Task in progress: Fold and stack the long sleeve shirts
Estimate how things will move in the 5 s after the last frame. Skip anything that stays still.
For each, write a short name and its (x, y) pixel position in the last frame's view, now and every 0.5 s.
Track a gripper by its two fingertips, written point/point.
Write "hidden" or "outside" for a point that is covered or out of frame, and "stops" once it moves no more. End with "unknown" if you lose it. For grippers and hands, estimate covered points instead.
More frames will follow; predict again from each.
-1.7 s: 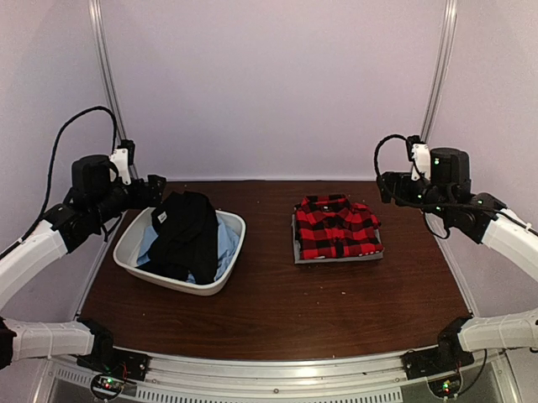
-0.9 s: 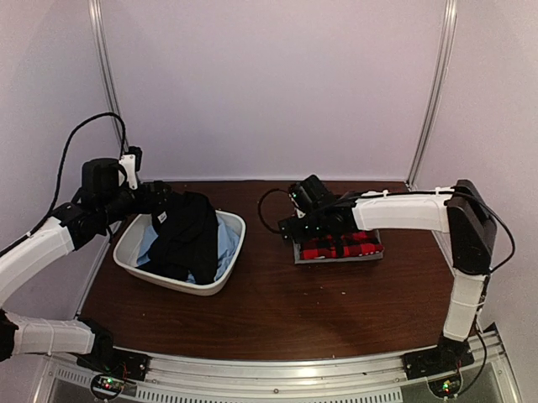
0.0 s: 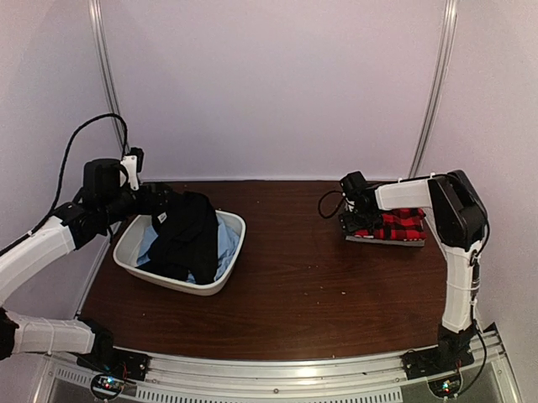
red and black plaid shirt: (385, 215) (391, 215) (390, 216) (383, 203) stops
folded gray shirt: (383, 222) (388, 221) (388, 221) (381, 209) stops
black long sleeve shirt: (182, 238) (182, 238) (182, 238) (182, 238) (182, 238) (183, 235) (226, 192) (279, 179) (318, 218) (332, 244) (320, 256)
left gripper: (173, 190)/(170, 188) (176, 193)/(173, 192) (177, 194)/(174, 192) (185, 201)/(175, 196) (184, 220)/(176, 214) (187, 217)/(182, 213) (231, 138)/(230, 135) (287, 111)/(286, 108) (330, 158)/(329, 156) (343, 191)/(343, 189) (289, 211)/(284, 205)
right gripper: (345, 229)/(346, 226) (354, 229)/(355, 220) (374, 238)/(375, 232) (372, 226)/(373, 223) (361, 222)/(362, 216) (351, 223)/(353, 215) (325, 199)/(332, 194) (316, 169)/(326, 166) (348, 180)/(355, 173) (359, 202)/(364, 195) (358, 213)/(363, 205)

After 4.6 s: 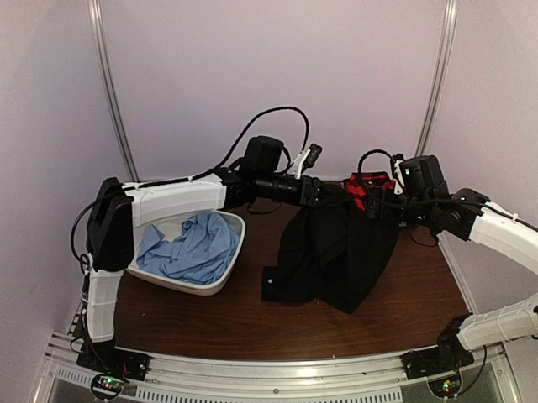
black long sleeve shirt: (334, 250) (315, 259) stops
white laundry basket: (180, 249) (180, 249) (180, 249) (176, 248) (151, 244) (143, 227) (150, 216) (156, 207) (155, 208) (142, 213) (138, 209)
light blue shirt: (189, 249) (189, 249) (189, 249) (184, 248) (157, 245) (144, 223) (152, 211) (160, 202) (158, 203) (145, 208) (142, 203)
left gripper: (344, 198)/(343, 196) (267, 216)/(261, 209) (239, 270)/(245, 261) (225, 291)/(231, 286) (207, 263)/(210, 261) (195, 218)/(199, 216) (194, 199)/(199, 195) (190, 191)/(197, 185) (176, 221)/(181, 220) (170, 217)/(175, 216) (169, 206)/(173, 205)
right gripper: (358, 207)/(364, 200) (357, 216)/(362, 207) (350, 221)/(355, 213) (346, 227)/(351, 218) (346, 230)/(351, 221) (345, 234)/(350, 225) (344, 236)/(349, 227) (343, 238)/(348, 229) (338, 241)/(343, 232) stops

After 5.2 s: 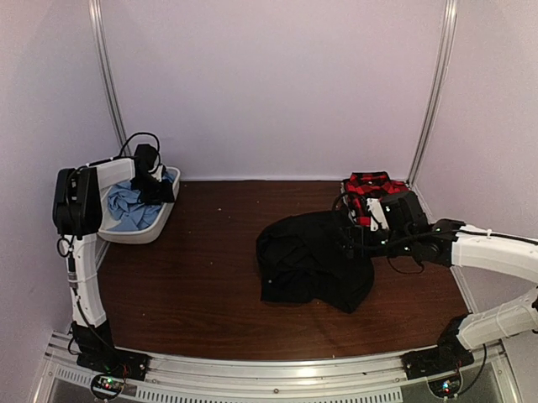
black long sleeve shirt: (314, 259) (314, 259) (314, 259) (314, 259) (307, 255) (282, 243) (260, 233) (265, 227) (272, 231) (273, 234) (285, 244)
left gripper: (168, 201)/(172, 200) (188, 171)/(181, 164) (238, 215)/(237, 205) (265, 254)/(269, 243) (267, 228)/(268, 225) (263, 189)/(264, 186) (252, 170)/(253, 167) (258, 160)/(259, 157) (265, 160)/(266, 157) (268, 165)/(269, 162) (279, 188)/(279, 184)
right gripper: (338, 244)/(343, 235) (320, 260)/(324, 249) (318, 277)/(320, 265) (325, 292)/(325, 280) (327, 291)/(327, 280) (334, 274)/(336, 266) (337, 244)/(342, 236) (315, 232)/(321, 224) (303, 237)/(308, 229) (302, 231)/(305, 226) (340, 224)/(343, 220)

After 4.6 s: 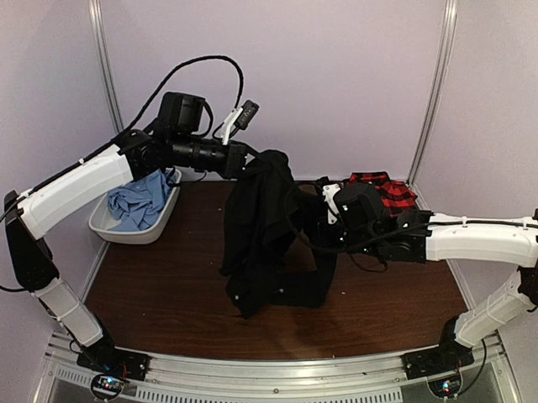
black long sleeve shirt: (274, 234) (290, 248) (317, 260) (326, 253) (341, 236) (331, 220) (320, 204) (320, 216) (327, 226) (315, 256) (305, 275)
left gripper: (269, 166)/(270, 163) (282, 196)/(283, 193) (284, 239)/(291, 235) (280, 249)/(289, 241) (272, 210)/(274, 206) (255, 185)/(256, 182) (237, 161)/(239, 157) (247, 169)/(248, 166) (255, 179)/(257, 176) (246, 197)/(247, 194) (232, 214)/(235, 211)
right gripper: (303, 227)/(306, 223) (354, 223)/(357, 219) (389, 209)/(391, 206) (405, 192)/(407, 189) (425, 161)/(428, 157) (423, 145)/(426, 141) (420, 129)/(422, 126) (415, 154)/(418, 151) (416, 173)/(418, 169) (371, 265)/(372, 262) (315, 336)/(316, 331)

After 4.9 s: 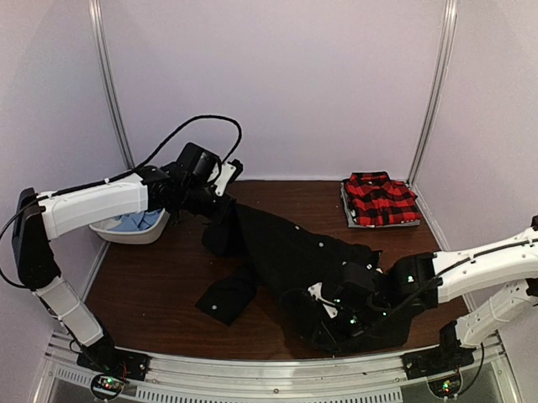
left gripper: (233, 213)/(235, 210) (226, 224)/(229, 221) (221, 231)/(224, 227) (216, 237)/(219, 234) (213, 249)/(215, 246) (217, 248)/(220, 244) (221, 244)/(223, 240) (229, 235)/(231, 232) stops
right gripper: (314, 343)/(314, 338) (324, 281)/(328, 274) (341, 266)/(343, 257) (341, 252)/(341, 246) (336, 224)/(337, 220) (335, 246)/(335, 238) (351, 286)/(352, 282) (360, 310)/(360, 304) (340, 307)/(341, 302) (321, 305)/(322, 300) (307, 301)/(308, 297)

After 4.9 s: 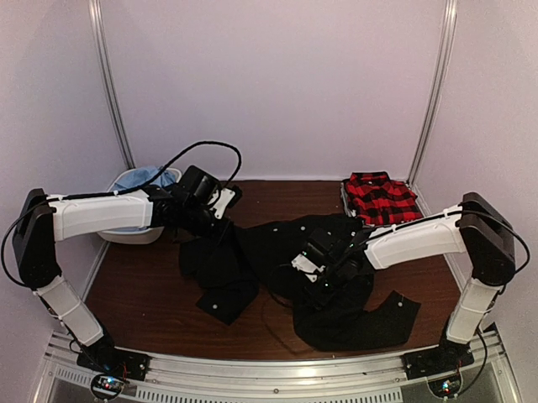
black long sleeve shirt: (300, 276) (301, 274) (303, 273) (303, 272) (303, 272) (302, 272) (301, 272) (301, 260) (306, 259) stops
left gripper: (229, 239)/(231, 236) (239, 239)/(241, 235) (245, 242)/(250, 237) (248, 269)/(261, 255) (247, 299)/(262, 288) (238, 296)/(248, 289) (229, 292)/(233, 289) (198, 231)/(200, 228) (209, 217)/(212, 213) (226, 214)/(228, 211) (232, 225)/(239, 220)
right gripper: (304, 302)/(305, 298) (328, 289)/(329, 285) (347, 276)/(348, 273) (342, 273)/(343, 269) (341, 270)/(341, 267) (341, 272)/(342, 269) (341, 274)/(342, 270) (354, 238)/(356, 234) (365, 225)/(367, 222) (369, 233)/(370, 229) (370, 236)/(371, 232)

